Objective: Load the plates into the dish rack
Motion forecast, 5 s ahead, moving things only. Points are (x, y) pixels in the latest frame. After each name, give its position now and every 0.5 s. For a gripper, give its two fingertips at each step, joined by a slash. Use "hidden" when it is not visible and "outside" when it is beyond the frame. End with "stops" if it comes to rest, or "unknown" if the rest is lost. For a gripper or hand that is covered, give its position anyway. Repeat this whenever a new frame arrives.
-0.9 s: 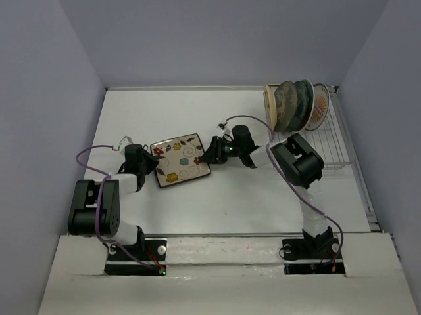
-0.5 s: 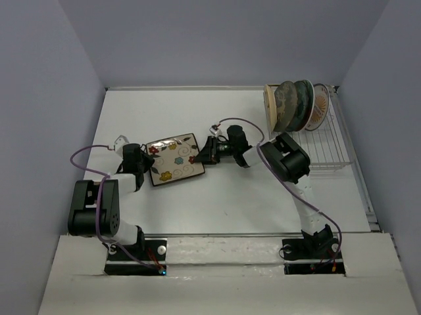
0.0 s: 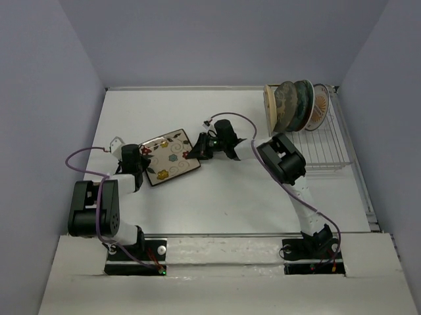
square floral plate: (170, 157) (170, 150) (194, 125) (214, 114) (319, 72) (362, 71) (365, 79) (355, 86) (343, 91) (332, 90) (328, 94)
robot's left gripper: (142, 160)/(146, 156) (142, 160)/(153, 148) (141, 135)/(158, 128) (148, 143)/(165, 138) (163, 153)/(180, 158) (172, 160)/(188, 168) (173, 162)/(189, 170) (174, 162)/(190, 170) stops
robot's right gripper: (186, 159)/(186, 159) (189, 155)/(190, 155) (217, 116)/(218, 116) (225, 119)/(226, 119) (349, 52)/(350, 53) (384, 69)/(385, 70) (393, 76)/(394, 76) (372, 78)/(374, 78) (356, 81)/(357, 80) (345, 80)/(346, 80) (342, 82)/(343, 81)

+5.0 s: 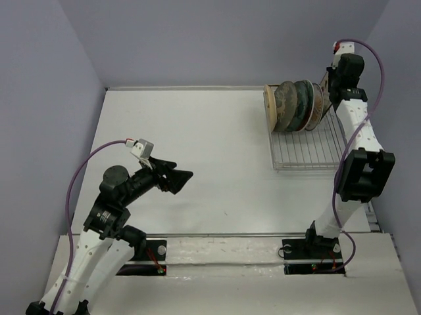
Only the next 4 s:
square floral plate: (328, 94) (327, 93) (330, 92) (334, 92) (334, 94) (328, 102) (326, 106) (332, 106) (333, 106)
robot's left gripper: (177, 164)/(192, 172) (177, 163)/(192, 172) (177, 163)/(192, 172) (176, 163)/(192, 171) (176, 163)/(192, 171) (176, 163)/(192, 171) (175, 163)/(191, 170) (172, 161)/(189, 167) (161, 154)/(180, 159)
robot's right gripper: (342, 82)/(343, 81) (341, 79)/(342, 79) (341, 78)/(342, 77) (351, 74)/(353, 74) (347, 77)/(348, 77) (338, 91)/(339, 91) (331, 96)/(340, 97) (337, 82)/(360, 92) (311, 104)/(326, 106)

